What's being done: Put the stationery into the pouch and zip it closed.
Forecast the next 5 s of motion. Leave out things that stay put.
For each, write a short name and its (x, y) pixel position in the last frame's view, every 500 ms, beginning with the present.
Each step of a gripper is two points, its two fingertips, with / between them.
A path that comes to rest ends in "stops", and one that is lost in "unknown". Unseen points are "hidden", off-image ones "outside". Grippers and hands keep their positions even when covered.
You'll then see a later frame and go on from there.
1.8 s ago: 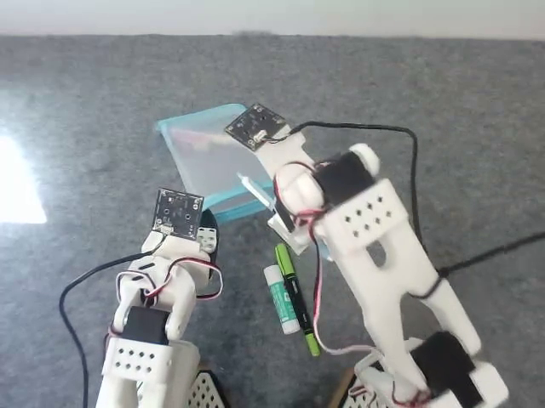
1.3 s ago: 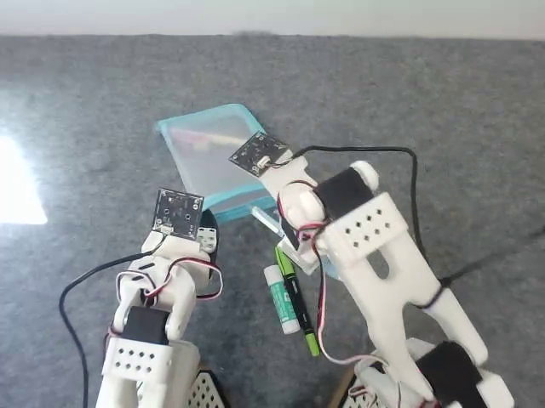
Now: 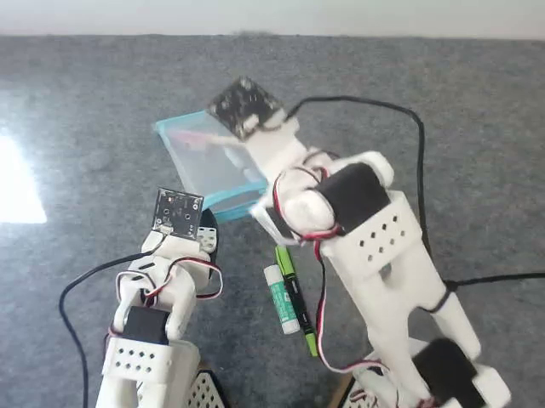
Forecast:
green and black highlighter: (297, 299) (297, 299) (295, 300) (293, 301) (292, 301) (293, 301) (315, 294) (349, 244) (355, 231) stops
right gripper: (278, 216)/(296, 199) (290, 263)/(309, 248) (285, 290)/(304, 278) (289, 292)/(308, 282) (284, 294)/(304, 284) (282, 297)/(299, 287) (306, 283)/(318, 278) (341, 233)/(352, 229) (345, 225)/(361, 219) (348, 236)/(363, 230) (355, 241)/(367, 236)

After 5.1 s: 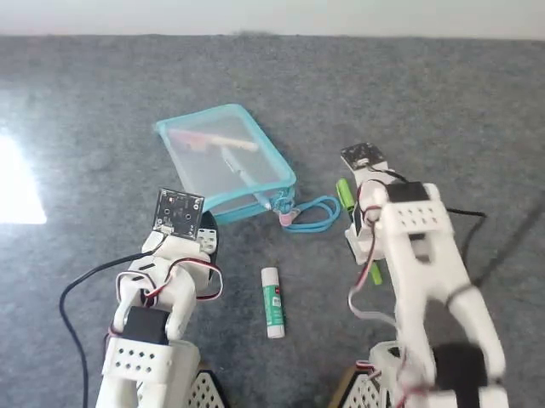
pale blue pen: (245, 178) (245, 178) (243, 175) (241, 173) (240, 170) stops
green and black highlighter: (359, 231) (309, 253) (287, 228) (266, 202) (245, 184) (232, 174) (229, 172) stops
green and white glue stick: (272, 303) (272, 303) (272, 303) (272, 303) (272, 303) (272, 303) (272, 303) hidden hidden hidden (310, 275)
right gripper: (357, 242)/(368, 237) (325, 275)/(335, 266) (297, 244)/(306, 235) (269, 212)/(278, 204) (256, 195)/(270, 184) (267, 225)/(286, 211) (276, 290)/(298, 276) (263, 310)/(286, 298) (264, 312)/(284, 302) (265, 312)/(283, 305) (293, 293)/(308, 282)

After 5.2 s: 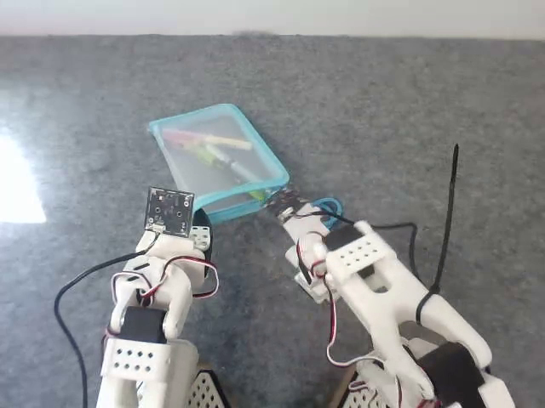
translucent blue zipper pouch: (219, 161) (219, 161) (219, 161) (216, 161) (205, 159) (200, 158) (206, 158) (209, 158) (206, 163) stops
pale blue pen: (238, 167) (238, 167) hidden hidden hidden hidden (234, 158) (234, 159) (227, 164) (222, 166) (222, 166)
green and black highlighter: (227, 172) (227, 172) (227, 172) hidden (219, 162) (217, 159) (222, 159) (224, 161) (215, 165) (209, 166) (209, 166)
green and white glue stick: (310, 275) (295, 211) hidden hidden hidden (196, 177) (180, 168) (173, 163) (168, 166) stops
pink and yellow pen: (207, 139) (207, 139) (207, 139) (203, 139) (183, 140) (176, 141) (186, 139) (194, 140) hidden hidden hidden
left gripper: (194, 209)/(200, 208) (194, 209)/(200, 208) (194, 209)/(200, 208) (193, 209)/(199, 208) (189, 207)/(195, 205) (188, 203)/(194, 201) (188, 202)/(194, 201) (186, 200)/(192, 198) (157, 184)/(163, 182) (145, 178)/(151, 176) (145, 178)/(151, 176)
right gripper: (307, 285)/(321, 273) (301, 229)/(313, 215) (260, 226)/(274, 213) (236, 209)/(250, 196) (220, 192)/(236, 178) (211, 189)/(230, 172) (242, 163)/(262, 148) (282, 180)/(303, 165) (285, 223)/(318, 192) (266, 227)/(309, 191) (259, 213)/(294, 187)

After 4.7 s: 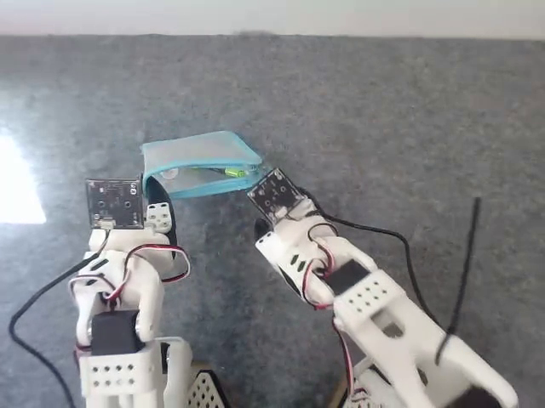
translucent blue zipper pouch: (203, 164) (203, 164) (203, 164) (205, 163) (224, 164) (266, 182) (302, 196) (281, 187) (227, 167) (193, 156) (193, 156)
pale blue pen: (222, 166) (222, 166) (222, 166) (225, 164) (242, 165) (280, 188) (318, 207) (299, 198) (245, 177) (211, 165) (211, 165)
green and black highlighter: (209, 166) (209, 166) (209, 166) (213, 164) (230, 166) (268, 187) (305, 203) (287, 194) (235, 174) (204, 161) (204, 161)
green and white glue stick: (164, 167) (164, 167) (164, 167) (167, 166) (187, 163) (238, 174) (282, 187) (256, 180) (191, 164) (152, 154) (152, 154)
pink and yellow pen: hidden hidden hidden hidden (233, 146) (276, 161) (322, 180) (294, 171) (229, 147) (188, 133) (188, 133)
left gripper: (145, 178)/(151, 176) (145, 178)/(151, 176) (145, 178)/(151, 176) (151, 181)/(157, 179) (173, 189)/(179, 188) (197, 198)/(204, 197) (215, 200)/(222, 200) (202, 197)/(209, 197) (170, 193)/(177, 192) (150, 190)/(157, 189) (152, 190)/(159, 189)
right gripper: (258, 222)/(301, 189) (259, 208)/(289, 186) (264, 201)/(280, 189) (275, 202)/(286, 194) (276, 205)/(287, 198) (260, 231)/(269, 223) (248, 263)/(255, 254) (247, 267)/(263, 250) (249, 258)/(277, 227) (246, 242)/(280, 214) (239, 233)/(264, 214)

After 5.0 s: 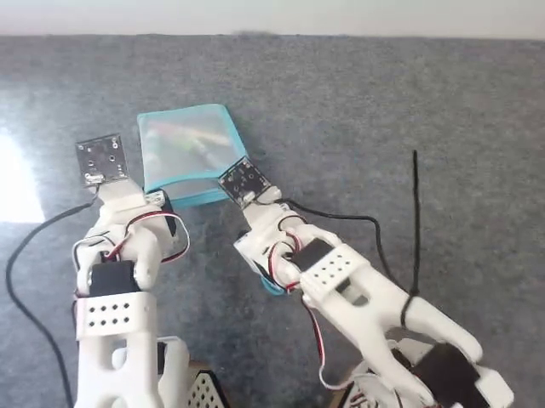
translucent blue zipper pouch: (193, 156) (193, 156) (235, 167) (276, 177) (255, 166) (243, 168) (238, 167) (235, 166) (235, 166) (235, 168) (233, 163)
pale blue pen: (211, 165) (211, 165) (248, 177) (284, 190) (265, 178) (257, 179) (254, 178) (252, 177) (252, 178) (249, 180) (247, 174)
green and black highlighter: (204, 161) (204, 161) (240, 173) (276, 185) (257, 175) (249, 175) (246, 174) (243, 173) (242, 173) (241, 176) (240, 171)
green and white glue stick: (152, 154) (152, 154) (200, 159) (248, 164) (226, 155) (213, 152) (209, 152) (205, 152) (205, 152) (205, 152) (206, 148)
pink and yellow pen: (188, 133) (188, 133) (240, 145) (293, 157) (269, 144) (256, 144) (252, 145) (249, 145) stops
left gripper: (152, 190)/(159, 189) (152, 190)/(159, 189) (175, 195)/(182, 194) (198, 199)/(205, 199) (182, 195)/(188, 194) (176, 197)/(183, 196) (175, 197)/(182, 196) (175, 196)/(181, 196) (175, 196)/(181, 196) (169, 193)/(182, 192) (142, 178)/(187, 175)
right gripper: (239, 233)/(264, 214) (239, 226)/(252, 218) (239, 242)/(249, 233) (238, 258)/(247, 249) (240, 258)/(247, 250) (238, 269)/(247, 259) (248, 247)/(267, 218) (259, 219)/(286, 173) (259, 208)/(279, 174) (263, 203)/(272, 195) (261, 202)/(271, 194)

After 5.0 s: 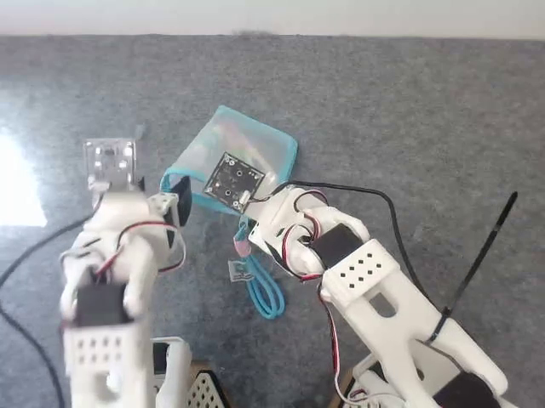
translucent blue zipper pouch: (233, 163) (234, 162) (235, 162) (236, 163) (235, 167) (240, 170) (246, 170) (252, 169) (231, 176) (251, 176) (286, 179)
pale blue pen: (247, 174) hidden hidden hidden hidden hidden hidden hidden (239, 187) (271, 186) (306, 188)
green and black highlighter: (240, 171) hidden hidden hidden hidden hidden hidden hidden (236, 182) (264, 183) (298, 188)
green and white glue stick: (206, 148) (210, 146) (215, 145) (216, 146) (215, 150) hidden hidden hidden (222, 156) (241, 156) (266, 163)
pink and yellow pen: (248, 149) hidden hidden hidden hidden hidden hidden hidden (252, 158) (266, 155) (285, 152)
left gripper: (142, 178)/(187, 175) (170, 195)/(215, 201) (197, 212)/(242, 228) (218, 215)/(262, 226) (234, 212)/(251, 212) (216, 210)/(225, 208) (194, 207)/(203, 206) (174, 204)/(183, 203) (155, 201)/(163, 200) (177, 205)/(187, 205) (214, 222)/(249, 233)
right gripper: (261, 202)/(271, 194) (264, 196)/(273, 188) (266, 190)/(274, 182) (268, 189)/(276, 181) (264, 194)/(273, 186) (262, 206)/(270, 198) (269, 210)/(278, 203) (279, 213)/(288, 205) (319, 213)/(334, 200) (333, 210)/(351, 195) (335, 211)/(353, 197)

